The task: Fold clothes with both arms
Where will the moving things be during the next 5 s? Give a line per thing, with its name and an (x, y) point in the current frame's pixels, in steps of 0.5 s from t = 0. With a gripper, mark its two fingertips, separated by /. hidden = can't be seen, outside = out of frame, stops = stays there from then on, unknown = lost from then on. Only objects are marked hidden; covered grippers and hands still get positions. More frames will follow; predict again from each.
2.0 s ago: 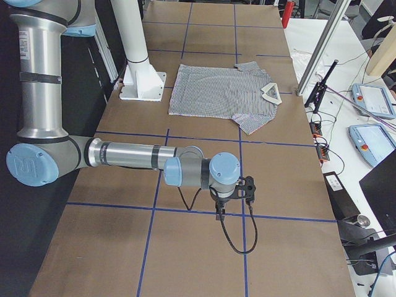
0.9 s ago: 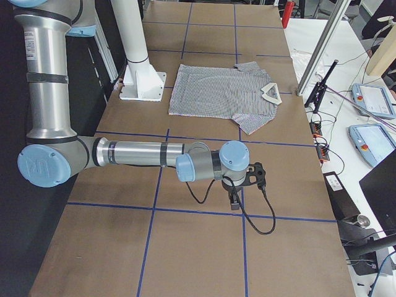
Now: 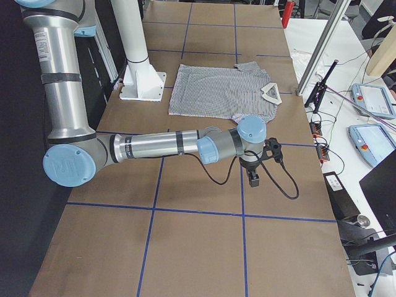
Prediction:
robot's left gripper: outside (251, 0)/(248, 6) (253, 14)/(249, 20) (253, 20)/(250, 25) stops
robot's right gripper: (248, 159)/(254, 178) (258, 131)/(264, 148) (260, 122)/(262, 136) (252, 121)/(253, 134) (250, 124)/(251, 136) (250, 127)/(251, 137) (251, 128)/(251, 133) (252, 125)/(252, 125) (254, 104)/(254, 104) (255, 95)/(255, 95) (255, 92)/(256, 99)

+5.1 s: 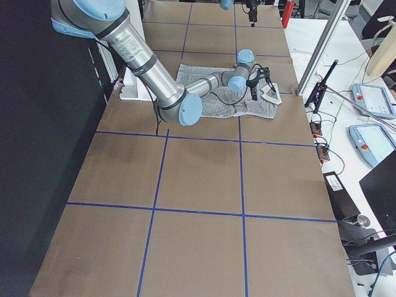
robot's left gripper: (255, 23)/(253, 27) (257, 36)/(257, 41) (256, 50)/(259, 56) (256, 56)/(258, 63) (254, 59)/(256, 65) (254, 59)/(256, 65) (255, 60)/(256, 65) (255, 61)/(256, 65) (255, 62)/(256, 65) (256, 63)/(256, 63) (258, 64)/(258, 64)
robot's right gripper: (255, 91)/(256, 99) (248, 86)/(248, 97) (243, 87)/(243, 98) stops

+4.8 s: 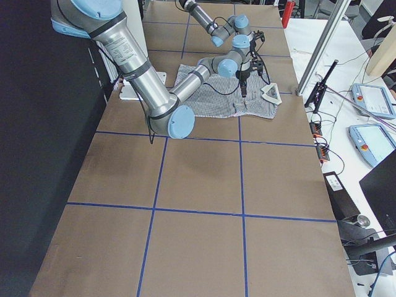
robot's left gripper: (257, 63)/(257, 63) (258, 73)/(258, 73) (258, 79)/(258, 79) (258, 79)/(259, 80) (252, 70)/(254, 75) (245, 67)/(247, 71) (243, 70)/(245, 74) (244, 71)/(246, 75) (244, 72)/(245, 75) (238, 77)/(239, 80) (232, 73)/(233, 76)
robot's right gripper: (243, 86)/(244, 97) (243, 90)/(244, 102) (243, 93)/(244, 105) stops

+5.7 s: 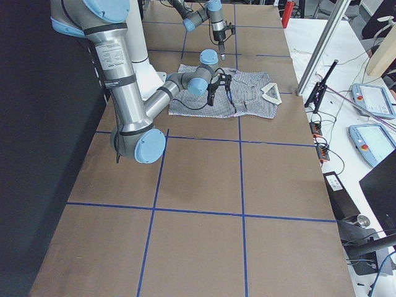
robot's left gripper: (222, 54)/(222, 59) (220, 49)/(220, 54) (219, 49)/(220, 53) (219, 49)/(220, 53) (219, 49)/(219, 53) (219, 48)/(219, 53) (219, 48)/(220, 53) (216, 50)/(217, 54) (197, 53)/(200, 58) (182, 61)/(186, 67) (180, 63)/(183, 69)
robot's right gripper: (207, 95)/(204, 107) (181, 100)/(176, 112) (175, 104)/(170, 116) (174, 104)/(170, 116) (174, 106)/(169, 117) (173, 109)/(170, 117) (172, 112)/(172, 113) (173, 108)/(173, 109) (174, 104)/(174, 105) stops

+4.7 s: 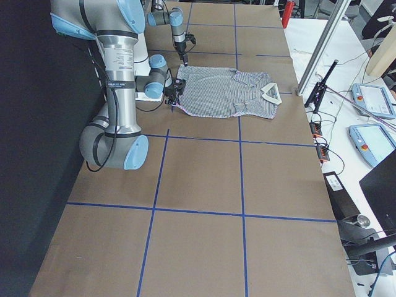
striped polo shirt: (223, 93) (223, 93) (220, 91) (216, 90) (212, 88) (212, 87) (215, 87) (223, 87) (225, 87) stops
robot's left gripper: (181, 62)/(184, 68) (180, 64)/(183, 69) (182, 66)/(182, 67) (181, 64)/(181, 64) (167, 55)/(167, 55) (163, 49)/(163, 49) (191, 47)/(191, 47) (215, 52)/(215, 52) (229, 52)/(229, 52) (236, 55)/(236, 55) (236, 56)/(236, 56)
robot's right gripper: (175, 104)/(175, 104) (175, 104)/(175, 104) (175, 104)/(175, 104) (175, 102)/(175, 103) (168, 98)/(168, 98) (165, 94)/(165, 94) (200, 86)/(200, 86) (229, 89)/(229, 90) (245, 96)/(245, 96) (252, 99)/(252, 99) (254, 97)/(254, 97)

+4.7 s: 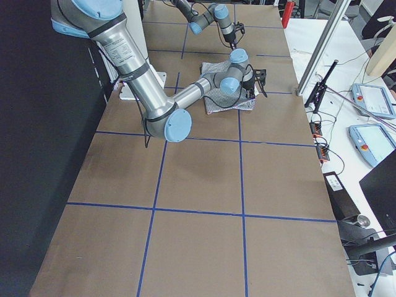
striped polo shirt: (228, 87) (228, 87) (228, 87) (228, 88) (228, 88) (228, 88) (228, 88) (227, 89) (222, 91) (212, 96) (201, 101)
robot's left gripper: (236, 55)/(236, 55) (237, 56)/(237, 56) (236, 54)/(237, 57) (235, 50)/(237, 57) (235, 49)/(237, 55) (235, 49)/(237, 55) (235, 48)/(237, 55) (235, 49)/(236, 55) (235, 48)/(236, 54) (234, 48)/(236, 54) (229, 51)/(230, 57)
robot's right gripper: (253, 98)/(253, 98) (254, 97)/(254, 97) (253, 94)/(252, 100) (243, 91)/(241, 104) (221, 101)/(218, 114) (212, 104)/(210, 117) (210, 107)/(209, 115) (209, 110)/(209, 110) (200, 113)/(200, 113) (171, 115)/(171, 115) (166, 104)/(165, 109)

